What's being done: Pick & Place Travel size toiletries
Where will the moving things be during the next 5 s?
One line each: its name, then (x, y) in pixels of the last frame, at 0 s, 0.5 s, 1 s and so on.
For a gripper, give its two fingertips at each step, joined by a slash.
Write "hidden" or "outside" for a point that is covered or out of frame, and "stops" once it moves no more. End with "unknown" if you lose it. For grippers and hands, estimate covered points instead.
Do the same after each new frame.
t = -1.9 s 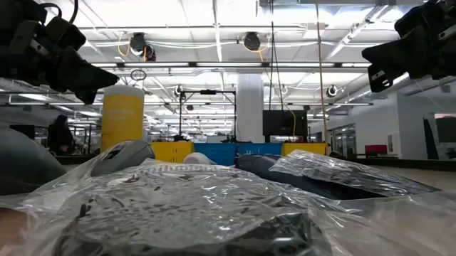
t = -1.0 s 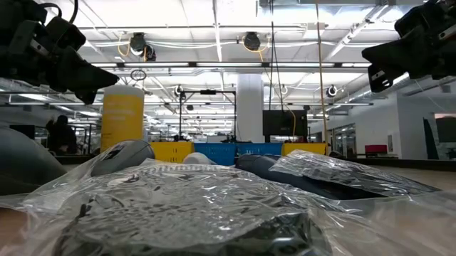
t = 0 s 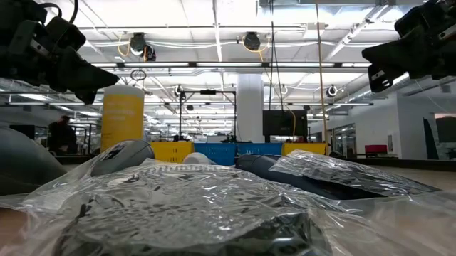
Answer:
robot's left gripper: (118, 79)/(117, 78) (118, 79)/(117, 78) (121, 79)/(120, 78) (121, 79)/(120, 78) (126, 54)/(126, 53) stops
robot's right gripper: (365, 69)/(365, 69) (365, 69)/(365, 69) (365, 65)/(365, 65) (364, 64)/(364, 64) (362, 51)/(362, 51) (334, 32)/(334, 32) (311, 30)/(311, 30) (333, 68)/(333, 68) (348, 107)/(347, 108) (356, 123)/(340, 136) (345, 133)/(328, 148)

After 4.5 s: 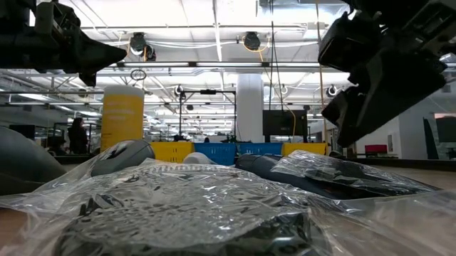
black oval item in clear bag: (351, 176) (354, 178) (357, 179) (360, 181) (360, 170) (329, 153) (291, 135) (253, 117) (249, 113) (253, 113) (258, 115)
robot's right gripper: (356, 123)/(340, 136) (345, 133)/(328, 148) (353, 157)/(334, 174) (360, 160)/(346, 172) (349, 154)/(349, 154) (302, 84)/(302, 85) (269, 81)/(269, 81) (255, 90)/(255, 90) (254, 90)/(254, 90) (260, 93)/(260, 93) (268, 97)/(268, 97)

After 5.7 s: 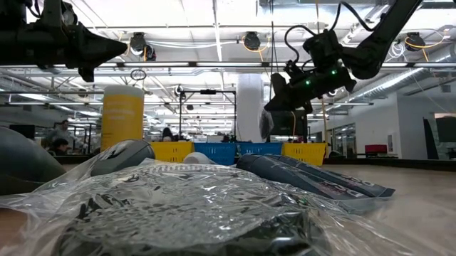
black oval item in clear bag: (266, 124) (256, 129) (252, 134) (253, 134) hidden hidden hidden hidden hidden hidden hidden
robot's right gripper: (267, 105)/(267, 105) (258, 117)/(258, 117) (258, 118)/(258, 118) (258, 117)/(260, 118) (248, 114)/(252, 116) (234, 102)/(234, 107) (252, 117)/(248, 123) (290, 112)/(280, 122) (312, 117)/(298, 129) (311, 132)/(301, 142) (319, 168)/(310, 174)

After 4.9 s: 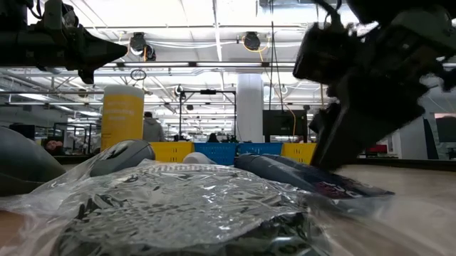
dark blue toiletry tube: (322, 177) (321, 177) (319, 178) (318, 177) (311, 174) (301, 168) (280, 126) (260, 86) (244, 77) (239, 64) (239, 54)
black hairbrush in clear bag: (190, 217) (182, 217) stops
robot's left gripper: (128, 50)/(127, 49) (128, 50)/(127, 49) (128, 50)/(127, 49) (128, 50)/(127, 49) (128, 50)/(127, 49) (128, 50)/(127, 49) (127, 46)/(127, 45) (131, 36)/(131, 34) (171, 32)/(170, 30) (201, 38)/(201, 37) (204, 36)/(203, 28)
robot's right gripper: (323, 167)/(314, 173) (318, 166)/(311, 175) (308, 157)/(304, 174) (300, 168)/(300, 184) (313, 204)/(314, 206) (307, 199)/(307, 199) (280, 131)/(280, 133) (258, 78)/(258, 79) (240, 81)/(241, 82) (238, 59)/(238, 60) (239, 59)/(239, 60)

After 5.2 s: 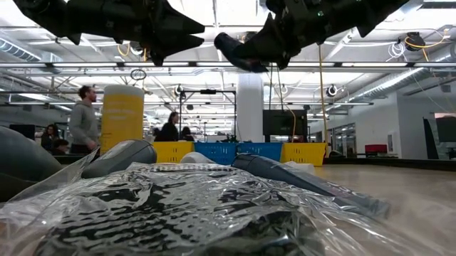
dark blue toiletry tube: (239, 53) (235, 43) (235, 41) (237, 44) (237, 44) (237, 46) (237, 52) (233, 58) (229, 63) (223, 72) (214, 92)
robot's left gripper: (203, 41)/(204, 28) (203, 41)/(205, 25) (207, 36)/(208, 19) (224, 34)/(227, 18) (225, 33)/(226, 22) (226, 33)/(226, 25) (225, 39)/(226, 31) (224, 44)/(225, 37) (223, 43)/(224, 36) (214, 60)/(217, 55) (206, 86)/(210, 84)
robot's right gripper: (237, 55)/(237, 56) (232, 45)/(233, 46) (232, 42)/(232, 44) (233, 46)/(233, 47) (233, 46)/(233, 47) (233, 46)/(233, 48) (234, 50)/(235, 55) (236, 54)/(238, 63) (245, 74)/(247, 80) (250, 73)/(251, 81) (250, 49)/(249, 61)

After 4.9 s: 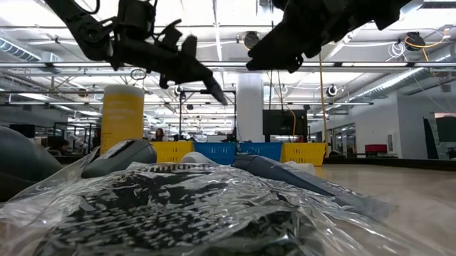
dark blue toiletry tube: (214, 88) (214, 107) (210, 117) (210, 119) hidden hidden hidden hidden hidden hidden hidden
robot's left gripper: (207, 79)/(211, 76) (210, 96)/(215, 94) (207, 105)/(212, 104) (207, 107)/(212, 106) (205, 107)/(215, 104) (217, 106)/(223, 102) (239, 96)/(245, 90) (246, 91)/(251, 84) (248, 89)/(252, 81) stops
robot's right gripper: (251, 54)/(249, 65) (253, 45)/(250, 57) (258, 44)/(254, 57) (256, 46)/(254, 57) (256, 46)/(254, 57) (260, 51)/(257, 63) (296, 80)/(289, 90) (327, 109)/(321, 120) (318, 159)/(314, 165) (303, 173)/(303, 178) (302, 176)/(302, 177)

